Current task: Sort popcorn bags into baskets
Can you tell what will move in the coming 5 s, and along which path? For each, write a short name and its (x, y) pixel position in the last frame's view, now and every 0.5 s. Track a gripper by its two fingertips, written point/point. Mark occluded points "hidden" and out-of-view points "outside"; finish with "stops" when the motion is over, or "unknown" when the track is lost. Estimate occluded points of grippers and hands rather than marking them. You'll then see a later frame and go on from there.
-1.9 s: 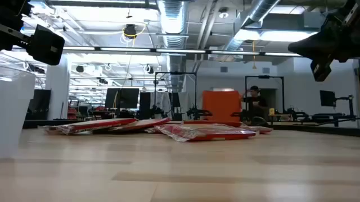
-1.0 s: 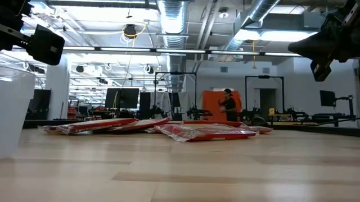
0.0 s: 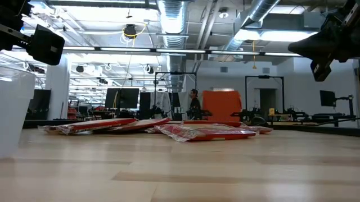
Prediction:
robot's left gripper: (49, 32)/outside (64, 34)/(25, 2) (89, 57)/(89, 33) (87, 64)/(90, 39) (84, 71)/(89, 49) (82, 73)/(88, 52) (82, 73)/(88, 52) (93, 16)/outside (88, 51)/(102, 36) (84, 105)/(100, 95) (85, 129)/(100, 116)
robot's right gripper: (289, 50)/(288, 52) (289, 50)/(288, 52) (288, 51)/(287, 53) (287, 51)/(286, 53) (287, 51)/(286, 54) (286, 48)/(286, 51) (285, 39)/(285, 43) outside/(286, 8) (266, 23)/(268, 36) (251, 55)/(255, 67) (243, 57)/(248, 70)

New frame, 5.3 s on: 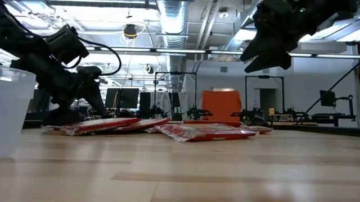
red wrapped popcorn bag: (94, 126) (97, 86) (100, 47) (102, 8) (68, 51) (34, 95) (0, 139) stops
robot's left gripper: (80, 141)/(94, 128) (88, 138)/(89, 138) (113, 92)/(113, 91) (89, 8)/(89, 8) outside outside outside outside (73, 44)/(95, 16) (114, 90)/(131, 80) (118, 125)/(134, 120)
robot's right gripper: (240, 60)/(245, 72) (238, 62)/(244, 73) (239, 63)/(245, 74) (240, 65)/(246, 75) (239, 66)/(245, 76) (239, 66)/(245, 76) (239, 66)/(245, 76) (235, 61)/(240, 71) (231, 65)/(239, 74) stops

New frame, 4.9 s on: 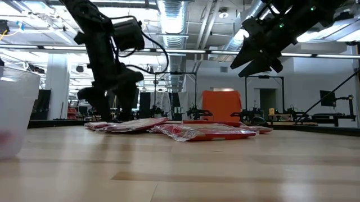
red wrapped popcorn bag: (133, 125) (143, 125) (148, 125) (151, 111) (122, 49) (40, 19) (7, 49) hidden hidden hidden hidden
red wrapped popcorn bag: (206, 132) (207, 132) (210, 133) (216, 133) stops
robot's left gripper: (115, 122)/(131, 117) (123, 137)/(140, 131) (129, 138)/(134, 136) (135, 127)/(136, 127) (108, 48)/(108, 48) outside outside outside outside outside (41, 35)/(56, 10)

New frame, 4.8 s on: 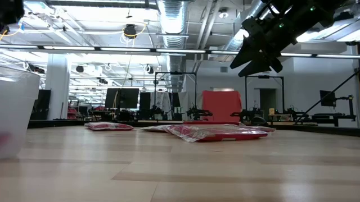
red wrapped popcorn bag: (109, 126) (109, 126) (109, 126) (113, 126) (117, 126) (118, 126) (115, 126) stops
red wrapped popcorn bag: (168, 129) (168, 129) (168, 129) (168, 129) (168, 129) (168, 129) (168, 129) (168, 129) (167, 129) (163, 129) (159, 129)
red wrapped popcorn bag: (216, 133) (216, 133) (216, 133) (216, 133) (216, 133) (216, 133) (216, 133) (216, 133) (218, 133) (225, 133) (232, 134)
robot's left gripper: outside (69, 71)/(87, 60) (84, 112)/(102, 102) (94, 131)/(112, 123) (105, 139)/(107, 138) (119, 127)/(120, 127) (124, 93)/(124, 93) (96, 88)/(99, 86) (77, 116)/(95, 109) (82, 126)/(100, 117) (85, 127)/(102, 117)
robot's right gripper: (230, 67)/(239, 76) (230, 68)/(239, 76) (231, 68)/(239, 76) (231, 68)/(239, 76) (231, 68)/(239, 76) (231, 68)/(239, 76) (216, 53)/(223, 64) (161, 82)/(163, 84) (149, 117)/(149, 117) (143, 123)/(143, 123) (142, 105)/(142, 105)

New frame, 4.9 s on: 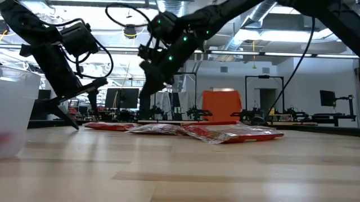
red wrapped popcorn bag: (112, 126) (112, 126) (112, 125) (112, 125) (109, 126) (106, 128) (105, 128) (97, 127) (103, 128) (104, 128) (100, 124)
robot's left gripper: (84, 127)/(101, 118) (86, 126)/(103, 116) (82, 128)/(100, 119) (83, 132)/(100, 121) (82, 132)/(99, 121) (82, 132)/(99, 122) (89, 129)/(105, 119) (91, 130)/(106, 118) (94, 128)/(104, 121) (95, 128)/(108, 117) (98, 132)/(114, 117)
robot's right gripper: (141, 99)/(141, 99) (141, 125)/(141, 125) (125, 110)/(126, 110) (134, 111)/(134, 111) (126, 134)/(126, 134) (116, 100)/(116, 100) (132, 114)/(132, 114) (123, 126)/(124, 126) (118, 122)/(118, 121) (136, 127)/(136, 127) (121, 132)/(122, 131)

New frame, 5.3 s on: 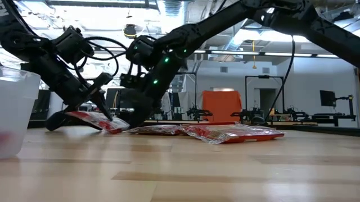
red wrapped popcorn bag: (98, 121) (104, 66) (68, 22) hidden hidden hidden hidden hidden hidden hidden hidden
red wrapped popcorn bag: (157, 130) (157, 130) (157, 130) (157, 130) (157, 130) (157, 130) (157, 130) (157, 130) (157, 130) (152, 129) (138, 127)
robot's left gripper: (101, 131)/(110, 123) (125, 82)/(125, 81) outside outside outside outside outside (46, 46)/(71, 17) (114, 100)/(130, 81) (123, 129)/(140, 112) (133, 136)/(149, 118)
robot's right gripper: (131, 129)/(132, 129) (165, 72)/(165, 72) (206, 32)/(206, 32) (221, 17)/(222, 18) (222, 16)/(222, 17) (222, 16)/(222, 16) (221, 19)/(221, 19) (196, 50)/(196, 51) (185, 91)/(185, 91) (179, 125)/(179, 125) (159, 135)/(159, 135)

